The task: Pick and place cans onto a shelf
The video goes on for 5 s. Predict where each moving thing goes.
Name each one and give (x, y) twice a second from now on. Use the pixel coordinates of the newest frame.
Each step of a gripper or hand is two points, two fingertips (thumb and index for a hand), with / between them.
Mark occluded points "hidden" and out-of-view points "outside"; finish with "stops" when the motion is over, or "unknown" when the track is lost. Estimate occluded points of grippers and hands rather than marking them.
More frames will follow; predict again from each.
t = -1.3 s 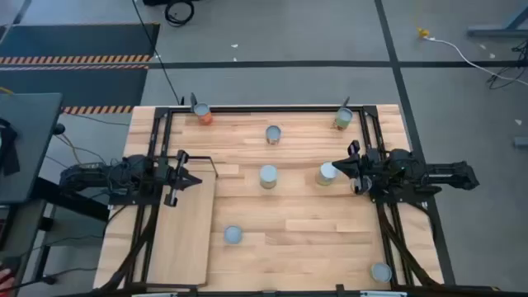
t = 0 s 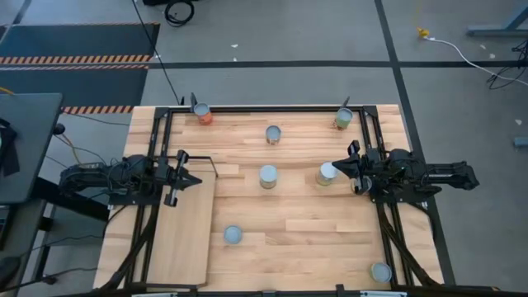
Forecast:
hand on the left: outside outside outside outside outside outside (158, 273)/(182, 283) (154, 263)/(179, 270) (156, 261)/(180, 267) (163, 265)/(183, 271) (182, 269)/(203, 275)
robot's left gripper: (202, 181)/(202, 181) (204, 175)/(204, 175) (216, 163)/(216, 163) (223, 137)/(223, 137) (205, 102)/(206, 103) (188, 103)/(198, 103) (194, 96)/(206, 98) (191, 99)/(202, 99) (193, 105)/(203, 102) (194, 111)/(201, 109) (206, 115)/(212, 113)

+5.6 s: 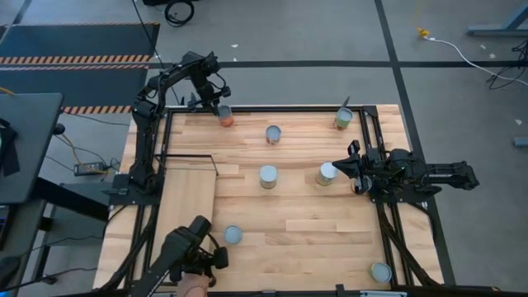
red-labelled can: (224, 116) (232, 103) (234, 78) (210, 120) (192, 153) (185, 172) (180, 182) (178, 184) (177, 187) stops
hand on the left: (190, 275)/(210, 280) (192, 273)/(214, 279) (173, 284)/(199, 290) outside outside outside outside outside outside outside outside
robot's left gripper: (218, 116)/(218, 115) (225, 102)/(225, 102) (223, 81)/(223, 81) (204, 107)/(204, 107) (165, 168)/(165, 169) (167, 191)/(167, 192) (171, 178)/(171, 178) (169, 178)/(170, 178) (168, 180)/(169, 182) (168, 181)/(171, 187) (188, 170)/(192, 176)
robot's right gripper: (332, 163)/(332, 163) (332, 163)/(332, 163) (332, 163)/(332, 163) (340, 156)/(340, 156) (343, 149)/(343, 149) (298, 161)/(298, 161) (288, 181)/(288, 181) (288, 192)/(288, 192) (289, 186)/(288, 183) (290, 190)/(289, 186) (284, 179)/(284, 175)

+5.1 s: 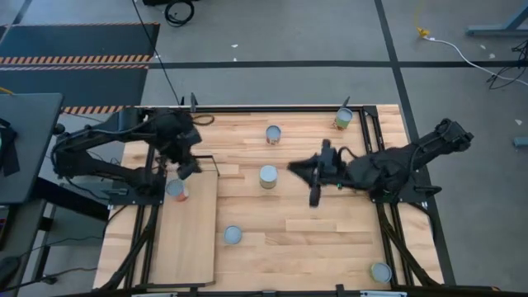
green-labelled can: (342, 119) (342, 119) (342, 119) (342, 119) (342, 119) (341, 120) hidden hidden (272, 217) stops
robot's left gripper: (201, 164)/(204, 171) (256, 111)/(257, 120) (239, 63)/(245, 76) (221, 55)/(226, 72) (215, 57)/(220, 75) (221, 58)/(222, 73) (218, 82)/(216, 97) (195, 133)/(189, 150) (215, 193)/(207, 213) (236, 203)/(232, 222) (268, 222)/(268, 237)
robot's right gripper: (289, 167)/(290, 163) (302, 169)/(304, 158) (325, 119)/(335, 115) (335, 119)/(344, 117) (336, 121)/(341, 119) (333, 120)/(333, 120) (307, 138)/(307, 138) (282, 217)/(282, 216) (274, 225)/(273, 223) (280, 224)/(279, 213) (310, 220)/(312, 208)

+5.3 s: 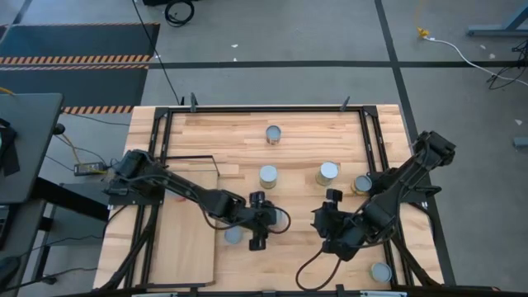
green-labelled can: (274, 218) (274, 216) (272, 214) hidden hidden (206, 188) (202, 184) (199, 180) stops
robot's left gripper: (273, 218)/(273, 231) (273, 221)/(271, 232) (272, 214)/(272, 215) (259, 205)/(259, 206) (219, 196)/(219, 197) (209, 200)/(209, 201) (204, 191)/(204, 192) (203, 184)/(205, 190) (197, 189)/(203, 198) (176, 203)/(183, 205) (171, 193)/(178, 194)
robot's right gripper: (312, 225)/(313, 213) (310, 226)/(311, 215) (312, 226)/(311, 214) (307, 219)/(306, 207) (290, 216)/(289, 203) (276, 194)/(279, 183) (275, 192)/(279, 180) (274, 190)/(278, 177) (270, 196)/(275, 180) (271, 205)/(276, 190) (276, 218)/(279, 203)

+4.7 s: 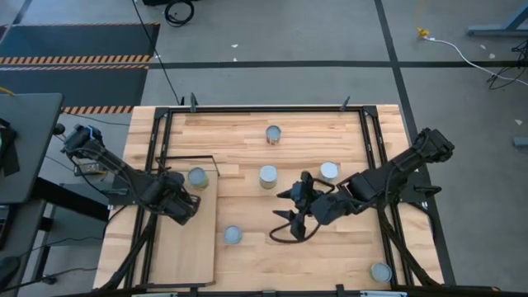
pale-labelled can: (268, 177) (268, 177) (268, 177) (268, 177) (268, 177) (269, 178) (267, 178) (258, 188) (208, 207) (172, 211) (170, 209)
robot's left gripper: (178, 199)/(185, 200) (170, 191)/(177, 192) (218, 176)/(222, 181) (255, 152)/(263, 164) (261, 158)/(269, 175) (262, 165)/(269, 173) (262, 165)/(262, 165) (260, 183)/(260, 183) (201, 196)/(201, 196) (169, 201)/(169, 201) (169, 199)/(169, 199)
robot's right gripper: (274, 213)/(278, 197) (279, 224)/(281, 208) (308, 201)/(308, 187) (312, 175)/(315, 157) (310, 159)/(317, 137) (309, 150)/(319, 130) (310, 145)/(320, 125) (310, 158)/(315, 137) (287, 177)/(290, 155) (246, 198)/(254, 176) (241, 198)/(251, 177)

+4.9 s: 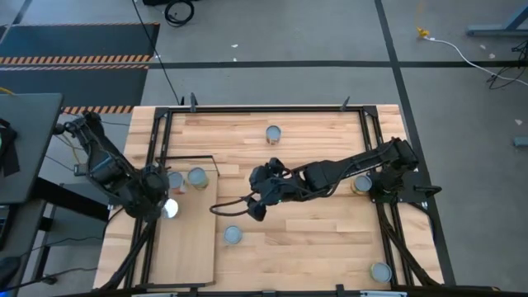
robot's left gripper: (168, 199)/(168, 199) (171, 198)/(171, 199) (168, 195)/(169, 202) (190, 175)/(190, 183) (241, 135)/(243, 143) (238, 116)/(239, 123) (212, 120)/(212, 127) (218, 140)/(218, 148) (228, 149)/(230, 166) (234, 187)/(233, 206) (238, 194)/(239, 212)
robot's right gripper: (241, 198)/(252, 177) (243, 194)/(255, 173) (253, 189)/(266, 170) (304, 176)/(317, 161) (322, 176)/(332, 166) (319, 181)/(325, 174) (298, 194)/(299, 192) (268, 200)/(268, 200) (261, 200)/(261, 191) (283, 186)/(286, 166) (291, 189)/(293, 164)

